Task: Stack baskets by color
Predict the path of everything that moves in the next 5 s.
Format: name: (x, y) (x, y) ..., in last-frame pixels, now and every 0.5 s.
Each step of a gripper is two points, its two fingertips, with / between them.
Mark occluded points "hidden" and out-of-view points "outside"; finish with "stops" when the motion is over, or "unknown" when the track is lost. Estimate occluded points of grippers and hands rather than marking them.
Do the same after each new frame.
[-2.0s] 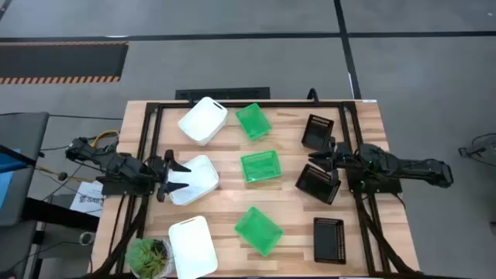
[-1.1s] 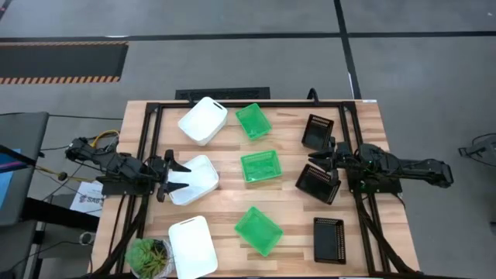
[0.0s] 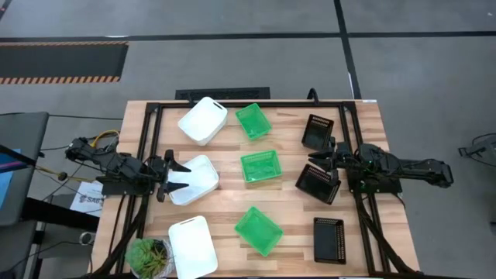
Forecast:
black plastic basket: (318, 184) (318, 184) (318, 184) (318, 184) (318, 184) (318, 184) (318, 184) (317, 182) (316, 179) (321, 192) (326, 208)
robot's left gripper: (190, 172)/(188, 185) (191, 170)/(189, 182) (190, 165)/(189, 175) (190, 162)/(190, 170) (185, 165)/(178, 173) (186, 159)/(178, 169) (200, 159)/(197, 172) (184, 142)/(181, 156) (181, 132)/(182, 145) (181, 130)/(182, 142) (182, 134)/(182, 147)
robot's right gripper: (308, 160)/(308, 155) (308, 160)/(308, 155) (308, 158)/(308, 156) (309, 156)/(309, 154) (322, 135)/(322, 129) (326, 160)/(331, 155) (324, 176)/(330, 169) (321, 177)/(327, 169) (324, 170)/(325, 169) (324, 173)/(324, 173) (338, 214)/(338, 214)

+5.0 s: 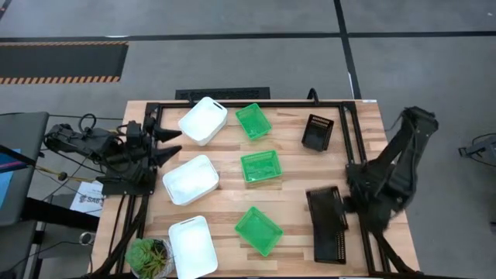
black plastic basket: (326, 208) (325, 228) (327, 236) stops
robot's left gripper: (182, 134)/(182, 147) (182, 134)/(182, 148) (182, 133)/(182, 146) (182, 133)/(182, 145) (182, 134)/(182, 146) (185, 139)/(184, 152) stops
robot's right gripper: (338, 214)/(338, 214) (342, 231)/(343, 230) (341, 235)/(342, 235) (336, 234)/(339, 233) (321, 227)/(328, 226) (295, 154)/(300, 149) (308, 150)/(315, 139) (309, 151)/(314, 142) (313, 146)/(314, 144) (307, 139)/(307, 139) (303, 139)/(303, 139)

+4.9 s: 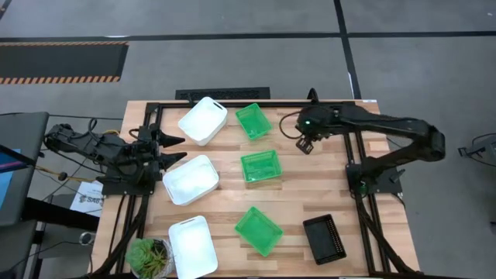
black plastic basket: (318, 122) (311, 160) (321, 202) (328, 218) (333, 222) (333, 224) (327, 228) (327, 231) (328, 235) stops
robot's left gripper: (185, 141)/(187, 153) (185, 141)/(187, 153) (185, 139)/(187, 150) (183, 136)/(186, 146) (185, 135)/(190, 145) stops
robot's right gripper: (303, 133)/(303, 133) (306, 180)/(306, 179) (319, 230)/(319, 230) (330, 240)/(330, 239) (334, 243)/(334, 242) (332, 246)/(332, 245) (329, 249)/(329, 248) (330, 255)/(330, 255) (332, 259)/(332, 259) stops

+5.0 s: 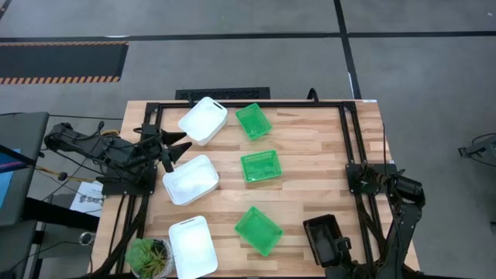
green plastic basket: (260, 167) (260, 167) (260, 167) (260, 167) (260, 167) (260, 167) (264, 168) (268, 171) (273, 173) (268, 205) (264, 223)
robot's left gripper: (187, 134)/(191, 143) (187, 134)/(191, 143) (187, 134)/(191, 143) (188, 136)/(192, 145) (190, 141)/(193, 151) (186, 148)/(183, 161) (179, 149)/(175, 163) (179, 145)/(177, 159) (179, 144)/(177, 156) stops
robot's right gripper: (333, 263)/(332, 260) (333, 261)/(332, 254) (331, 267)/(329, 258) (327, 265)/(327, 263) (316, 261)/(316, 260) (269, 193)/(269, 185) (262, 184)/(261, 176) (262, 178)/(262, 177) (266, 185)/(266, 185) (255, 229)/(255, 229) (251, 241)/(251, 241)

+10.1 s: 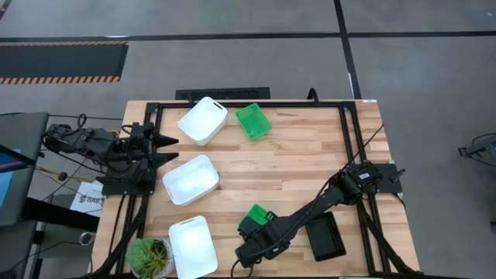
green plastic basket: (253, 122) (253, 122) (253, 122) (253, 122) (253, 122) (253, 122) (253, 122) (253, 120) (251, 130) (249, 143) (247, 156)
robot's right gripper: (253, 240)/(255, 237) (251, 240)/(253, 237) (239, 191)/(241, 188) (240, 150)/(242, 147) (239, 136)/(247, 129) (243, 135)/(250, 129) (245, 138)/(251, 132) (248, 137)/(249, 136) (247, 133)/(248, 133) (248, 136)/(248, 136) (247, 169)/(248, 169)

